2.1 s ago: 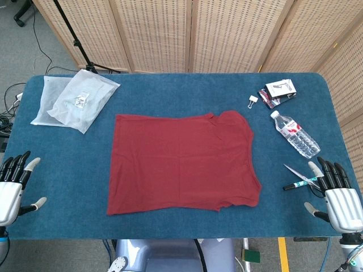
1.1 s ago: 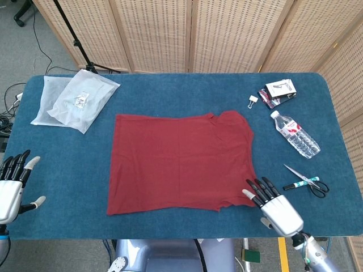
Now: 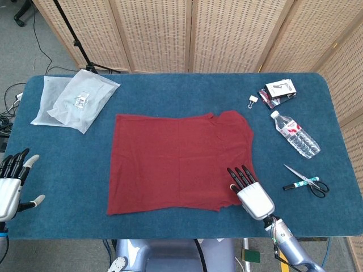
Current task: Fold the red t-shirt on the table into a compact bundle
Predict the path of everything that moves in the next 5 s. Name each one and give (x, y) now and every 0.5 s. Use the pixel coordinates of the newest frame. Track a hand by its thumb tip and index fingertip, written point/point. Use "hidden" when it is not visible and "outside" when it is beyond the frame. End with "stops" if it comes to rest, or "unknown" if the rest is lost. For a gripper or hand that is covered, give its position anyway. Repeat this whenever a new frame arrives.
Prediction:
left robot hand: (44, 196)/(38, 156) (53, 200)/(53, 162) (72, 205)/(79, 175) (96, 214)/(105, 192) (106, 217)/(114, 196) (110, 215)/(117, 193) (111, 213)/(117, 196) (111, 212)/(116, 201) (111, 210)/(115, 204) (109, 206)/(113, 204) (109, 206)/(112, 205)
right robot hand: (239, 201)/(231, 188) (236, 196)/(232, 191) (236, 196)/(232, 193) (237, 195)/(233, 192) (238, 194)/(234, 191) stops

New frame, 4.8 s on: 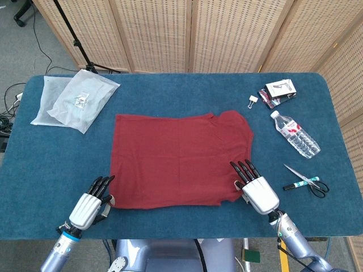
red t-shirt: (182, 160) (182, 161) (179, 166) (175, 183) (172, 202) (172, 218) (173, 209) (174, 198) (174, 193) (174, 191) (174, 189)
left robot hand: (109, 206)/(112, 205) (108, 207)/(111, 206) (103, 216)/(107, 215) (96, 230)/(99, 229) (89, 252)/(93, 251) (85, 271)/(89, 270) (90, 246)/(94, 245) (97, 213)/(101, 212) (103, 190)/(106, 189) (106, 178)/(108, 177) (105, 171)/(108, 170)
right robot hand: (241, 191)/(237, 189) (239, 195)/(235, 193) (236, 206)/(232, 203) (231, 227)/(227, 224) (233, 248)/(229, 246) (235, 266)/(231, 264) (238, 242)/(233, 239) (237, 209)/(232, 205) (233, 187)/(228, 182) (230, 178)/(225, 173) (230, 170)/(225, 164)

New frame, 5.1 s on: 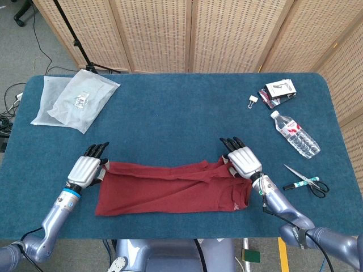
left robot hand: (104, 170)/(108, 169) (106, 172)/(112, 162) (105, 171)/(112, 151) (95, 164)/(103, 142) (86, 161)/(94, 138) (90, 167)/(99, 146) (98, 169)/(106, 151) (105, 170)/(112, 157) (110, 170)/(114, 162) stops
right robot hand: (230, 168)/(225, 162) (235, 167)/(230, 160) (236, 165)/(231, 158) (245, 169)/(236, 135) (267, 163)/(263, 125) (282, 189)/(281, 150) (286, 200)/(285, 161) stops

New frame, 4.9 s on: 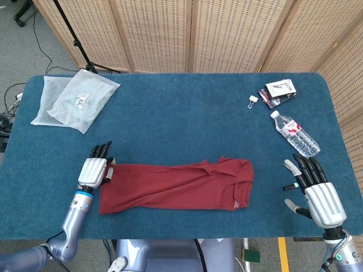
red t-shirt: (176, 186) (176, 185) (156, 178) (130, 169) (109, 162) (104, 160) (114, 162) (125, 164) (130, 165) (134, 165) (134, 165)
left robot hand: (112, 168)/(115, 164) (109, 166)/(112, 162) (86, 155)/(89, 151) (58, 143)/(61, 139) (36, 134)/(39, 130) (37, 133)/(40, 128) (67, 138)/(71, 134) (105, 142)/(110, 137) (127, 144)/(132, 140) (144, 147)/(149, 143) (154, 159)/(160, 133)

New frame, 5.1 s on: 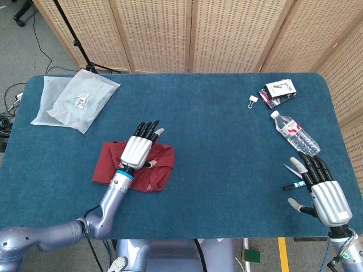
left robot hand: (155, 162)/(163, 130) (140, 159)/(148, 126) (108, 158)/(115, 130) (104, 158)/(111, 137) (108, 157)/(113, 147) (112, 154)/(116, 146) (114, 152)/(119, 147) (118, 154)/(122, 151) (126, 161)/(130, 159) (139, 175)/(143, 172) (146, 186)/(151, 184)
right robot hand: (289, 199)/(292, 159) (288, 200)/(291, 160) (286, 201)/(286, 162) (285, 202)/(285, 162) (285, 201)/(286, 162) (286, 201)/(286, 162) (286, 201)/(287, 162) stops

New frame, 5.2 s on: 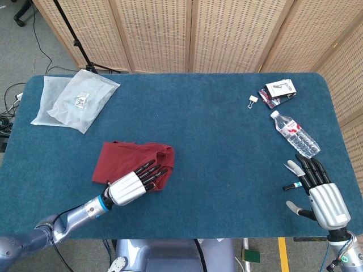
left robot hand: (148, 189)/(153, 188) (153, 192)/(158, 191) (146, 186)/(165, 170) (137, 164)/(150, 140) (130, 152)/(141, 126) (121, 149)/(129, 123) (113, 147)/(120, 121) (107, 147)/(114, 121) (105, 145)/(110, 118) (105, 139)/(108, 110) (87, 156)/(82, 120)
right robot hand: (288, 202)/(289, 162) (288, 203)/(289, 162) (288, 203)/(289, 162) (286, 203)/(286, 163) (286, 200)/(285, 160) (286, 200)/(285, 160) (286, 200)/(285, 159) (285, 200)/(285, 160) (286, 201)/(286, 161) (286, 201)/(287, 161) (292, 199)/(296, 159)

